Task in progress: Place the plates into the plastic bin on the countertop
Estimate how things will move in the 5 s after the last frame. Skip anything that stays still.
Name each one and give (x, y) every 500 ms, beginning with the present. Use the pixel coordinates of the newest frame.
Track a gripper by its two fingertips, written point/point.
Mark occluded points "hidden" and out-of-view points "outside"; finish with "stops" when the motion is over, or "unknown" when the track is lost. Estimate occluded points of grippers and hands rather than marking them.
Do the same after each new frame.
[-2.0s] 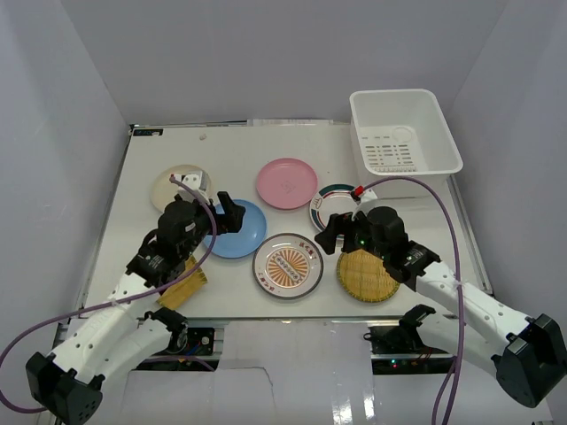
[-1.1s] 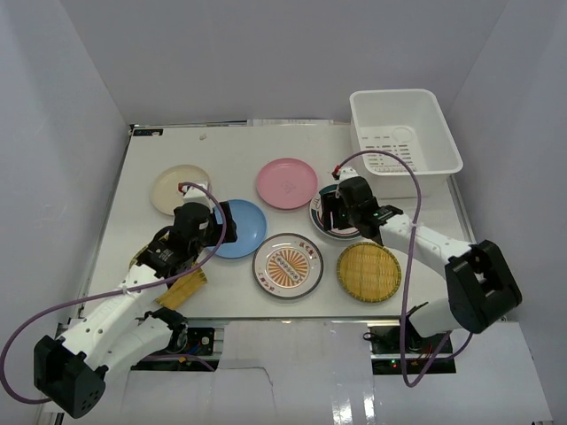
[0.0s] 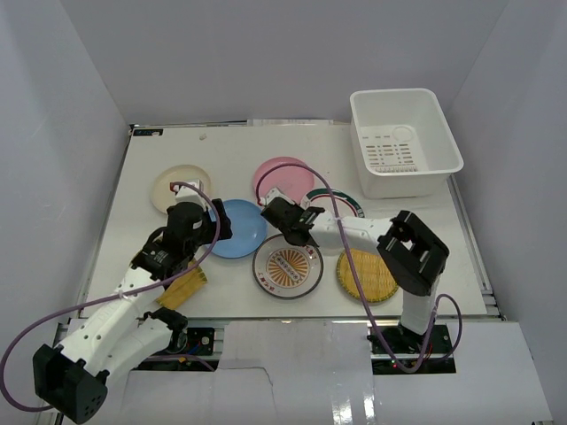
white plate with green and red rim: (332, 216) (333, 148) (387, 145) (394, 172) (396, 182) (395, 182) (395, 182) (395, 182) hidden (395, 182) (395, 182)
orange sunburst plate: (288, 266) (288, 266) (288, 266) (288, 266) (288, 266) (288, 266) (292, 267) (299, 270) (322, 173) (388, 169) (393, 173)
white plastic bin: (404, 142) (404, 142) (404, 142) (410, 155) (408, 160) (400, 162) stops
robot's left gripper: (200, 224)/(228, 220) (210, 220)/(237, 219) (236, 245)/(259, 246) (238, 259)/(260, 257) (236, 266)/(259, 263) (253, 274)/(267, 272) (263, 265)/(264, 264) (268, 263)/(269, 263) (234, 206)/(262, 212) (212, 227)/(242, 231) (216, 212)/(246, 214)
robot's right gripper: (309, 221)/(310, 221) (315, 154)/(315, 154) (373, 135)/(373, 135) (379, 162)/(379, 162) (370, 178)/(397, 174) (325, 207)/(345, 202) (322, 260)/(344, 256) (315, 260)/(324, 258) (351, 173)/(351, 173) (413, 170)/(414, 170) (399, 150)/(421, 158)

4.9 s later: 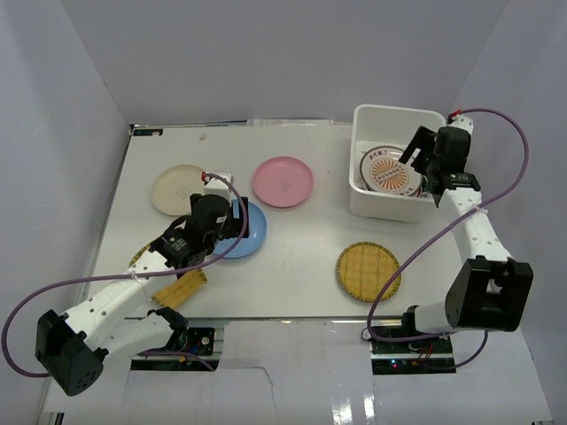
blue plate: (234, 228) (234, 228) (235, 228) (300, 153) (387, 164) (394, 171) stops
cream plate: (182, 189) (182, 189) (182, 189) (182, 189) (192, 178) (296, 131) (406, 145) (398, 168) stops
pink plate: (283, 182) (283, 182) (283, 182) (283, 182) (283, 182) (283, 182) (283, 182) (283, 182) (283, 182) (284, 182) (292, 150)
robot's left gripper: (215, 215)/(246, 218) (176, 200)/(200, 186) (148, 219)/(166, 198) (160, 211)/(161, 208) (167, 193)/(167, 193) (267, 135)/(267, 135) (375, 137)/(375, 137) (356, 136)/(381, 134) (219, 126)/(251, 125) (182, 216)/(213, 212) (191, 218)/(222, 217)
robot's right gripper: (405, 152)/(429, 163) (277, 197)/(297, 192) (265, 227)/(266, 226) (327, 158)/(327, 158) (419, 173)/(420, 173) (423, 148)/(431, 152) (441, 129)/(441, 129) (415, 151)/(417, 151) (295, 200)/(310, 190) (266, 210)/(278, 195) (261, 192)/(261, 192)

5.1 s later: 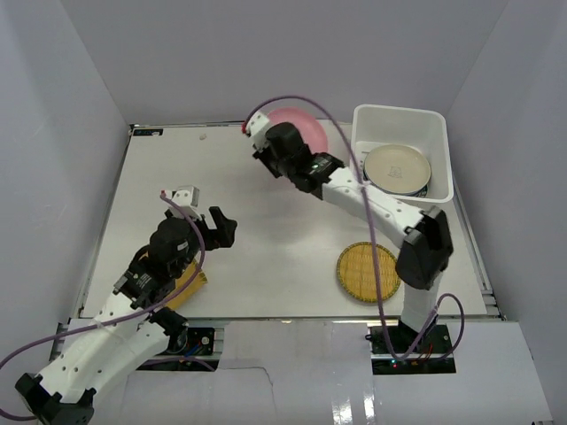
pink plate: (295, 135) (405, 164) (400, 167) (400, 167) (400, 167) (400, 167) (400, 167) (400, 167) (400, 167) (401, 167) (404, 166)
round woven bamboo plate: (369, 272) (369, 272) (369, 272) (313, 253) (253, 233) (208, 211) (234, 202) (253, 198) (308, 189) (366, 172) (400, 158)
fan-shaped woven bamboo plate: (168, 272) (168, 272) (168, 272) (168, 272) (168, 272) (168, 272) (186, 258) (220, 232) (339, 139) (388, 165) (392, 168)
robot's left gripper: (208, 222)/(237, 222) (291, 268)/(313, 273) (335, 260)/(349, 264) (341, 258)/(341, 258) (245, 240)/(245, 240) (173, 216)/(173, 216) (206, 208)/(206, 208) (223, 198)/(223, 198) (284, 188)/(284, 188) (345, 153)/(345, 153) (379, 150)/(381, 150)
robot's right gripper: (273, 155)/(273, 155) (377, 167)/(377, 167) (358, 167)/(382, 166) (348, 183)/(372, 178) (310, 189)/(326, 184) (229, 240)/(246, 237) (192, 262)/(196, 261) (244, 201)/(244, 201) (406, 137)/(406, 137) (413, 156)/(427, 173) (470, 110)/(477, 118)

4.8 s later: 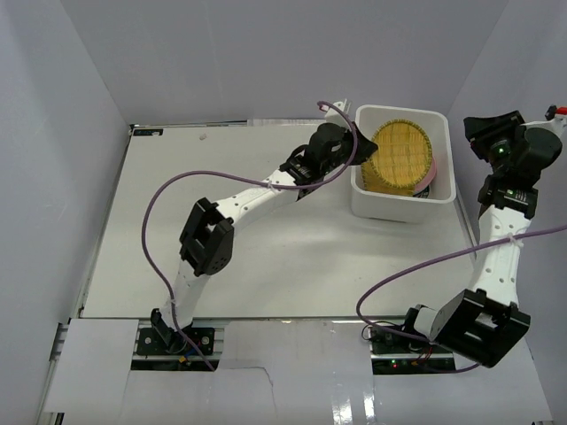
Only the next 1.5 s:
round woven bamboo plate: (400, 154) (400, 167) stops
robot's left gripper: (375, 146)/(375, 146) (366, 129)/(392, 129) (247, 150)/(276, 162) unknown
robot's right gripper: (466, 118)/(471, 125) (449, 113)/(467, 128) (360, 170)/(375, 159) unknown

